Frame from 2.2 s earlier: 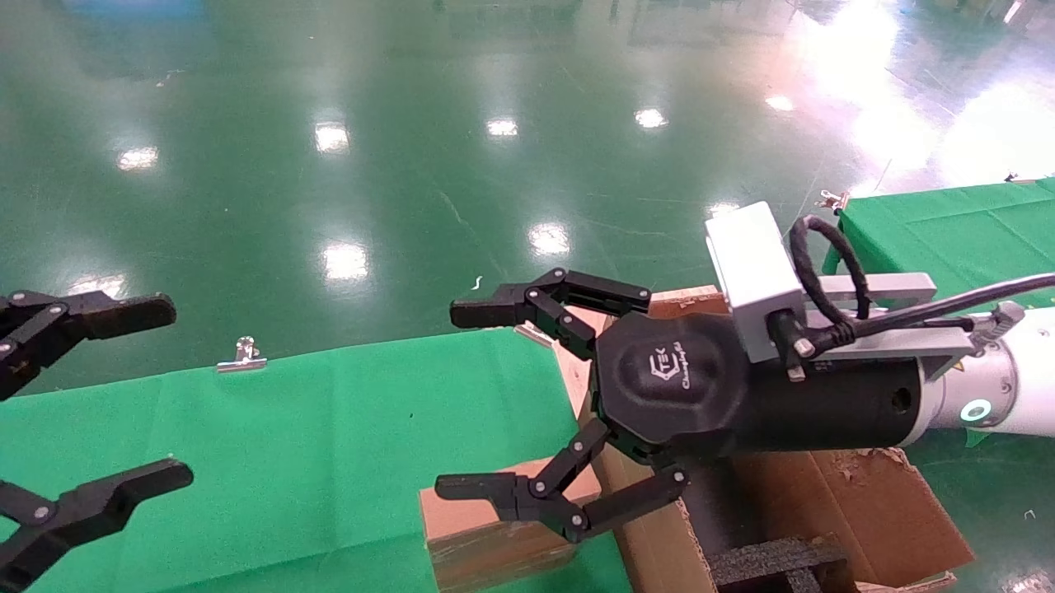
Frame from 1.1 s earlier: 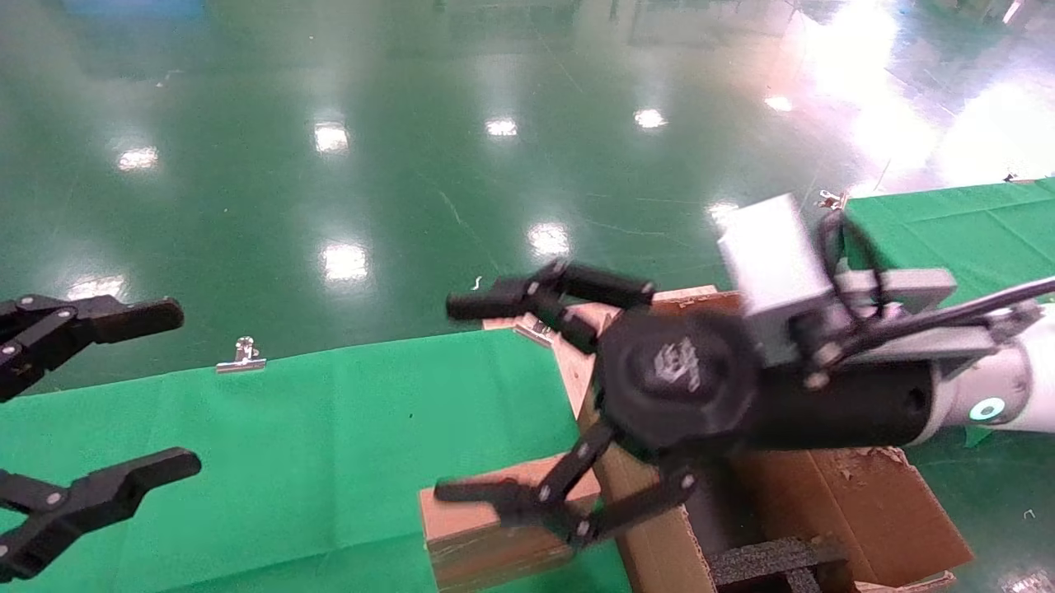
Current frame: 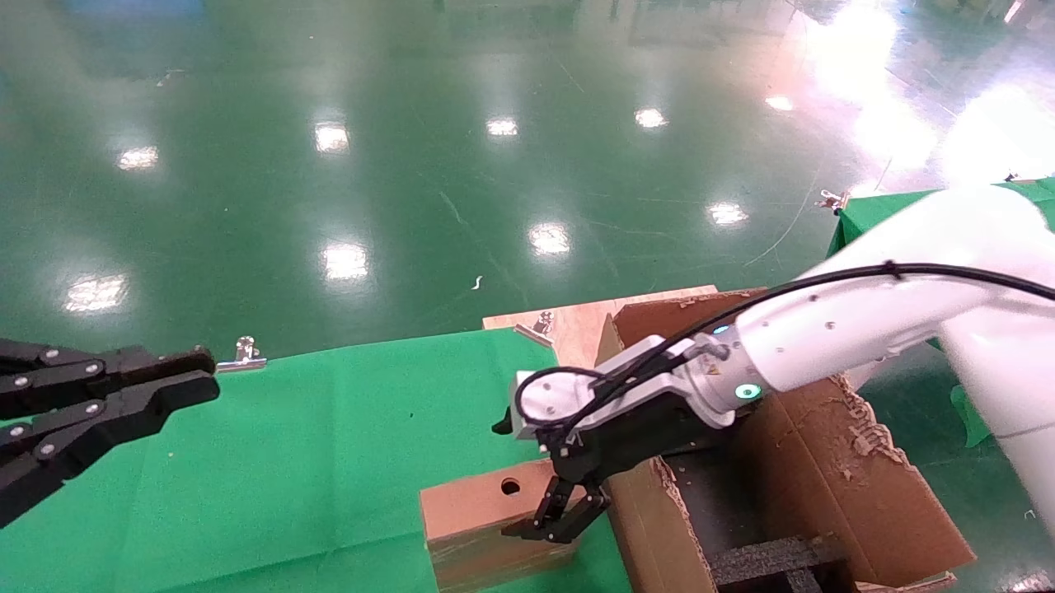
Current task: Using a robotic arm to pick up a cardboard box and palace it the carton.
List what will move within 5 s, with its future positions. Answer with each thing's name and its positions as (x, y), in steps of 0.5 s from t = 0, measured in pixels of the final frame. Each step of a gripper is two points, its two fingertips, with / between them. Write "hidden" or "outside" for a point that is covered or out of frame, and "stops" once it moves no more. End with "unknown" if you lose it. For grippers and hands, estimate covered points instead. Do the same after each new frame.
small brown cardboard box: (506, 524) (506, 524) (506, 524) (507, 523) (502, 495) (517, 386) (620, 288) (777, 313) (829, 380) (810, 385) (809, 401)
robot's left gripper: (79, 420)/(75, 391) (79, 409)/(78, 401) (79, 415)/(76, 395) (72, 445)/(64, 372) (50, 486)/(38, 349) (36, 503)/(24, 341) stops
robot's right gripper: (512, 524)/(502, 443) (533, 538)/(514, 461) (534, 540)/(515, 467) (527, 531)/(514, 477) (514, 499)/(509, 474) (526, 353)/(524, 334) (634, 264)/(636, 246) (803, 306)/(807, 290) (847, 364)/(853, 350) (836, 366)/(842, 354) (825, 382)/(836, 375)

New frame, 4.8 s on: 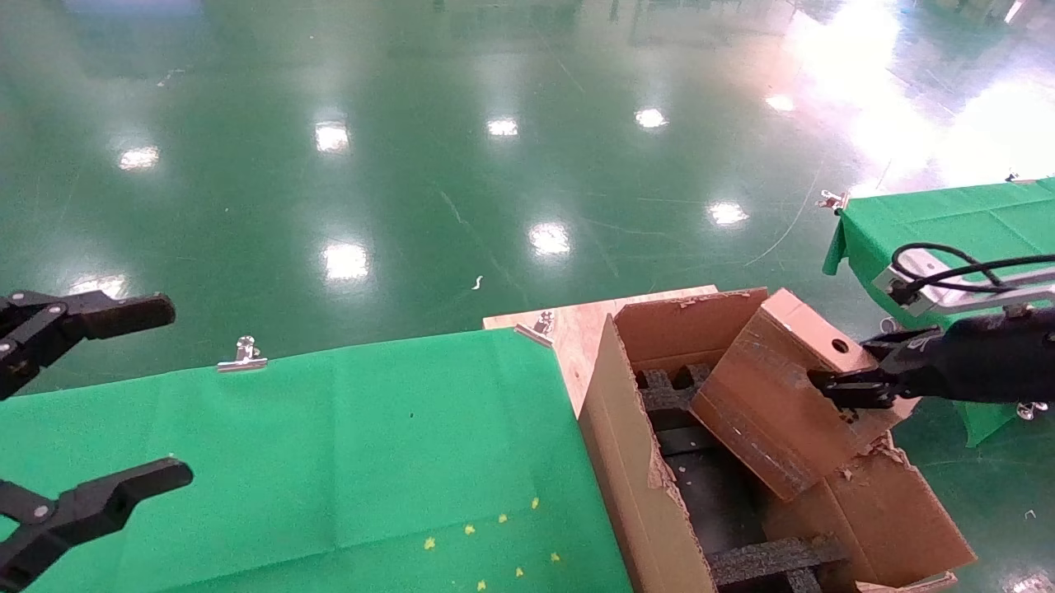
small brown cardboard box: (801, 392) (821, 413) (841, 419) (839, 423) (825, 431) (812, 444) (800, 456) (790, 469) (786, 478) (786, 478) (771, 484)
robot's right gripper: (825, 374)/(835, 365) (837, 392)/(849, 387) (859, 399)/(872, 395) (849, 403)/(862, 399) (827, 413)/(839, 409) (815, 417)/(826, 414) (797, 431)/(807, 429) (787, 461)/(796, 458) (782, 472)/(790, 470) (780, 463)/(796, 458) (755, 411)/(792, 401)

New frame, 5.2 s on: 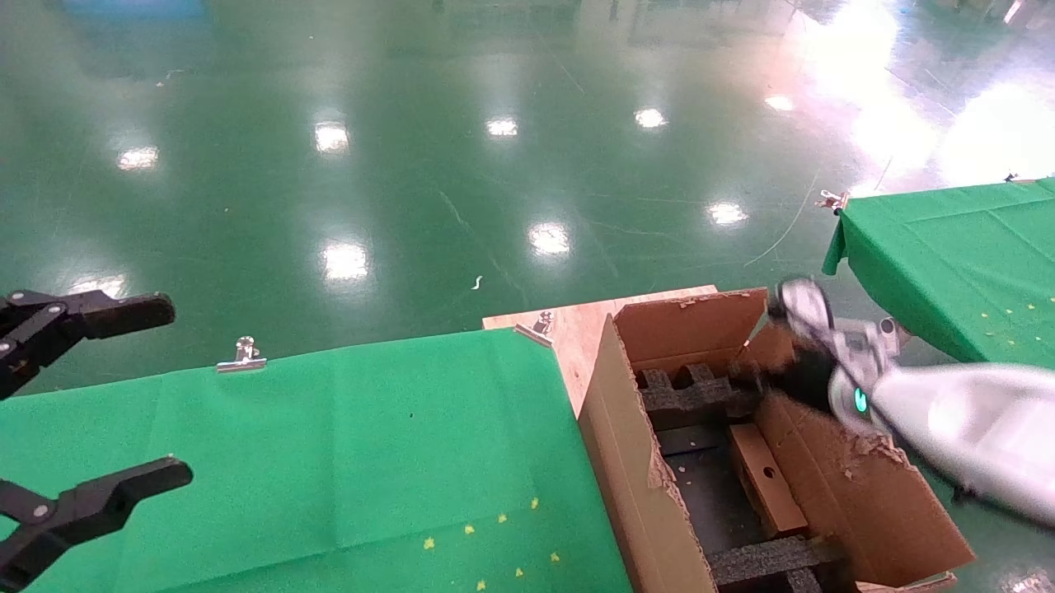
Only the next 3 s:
robot's right gripper: (729, 359)/(773, 348) (680, 257)/(735, 245) (671, 278)/(725, 265) (623, 340)/(671, 319) (549, 394)/(588, 355) (474, 435)/(499, 356) (454, 470)/(460, 323)

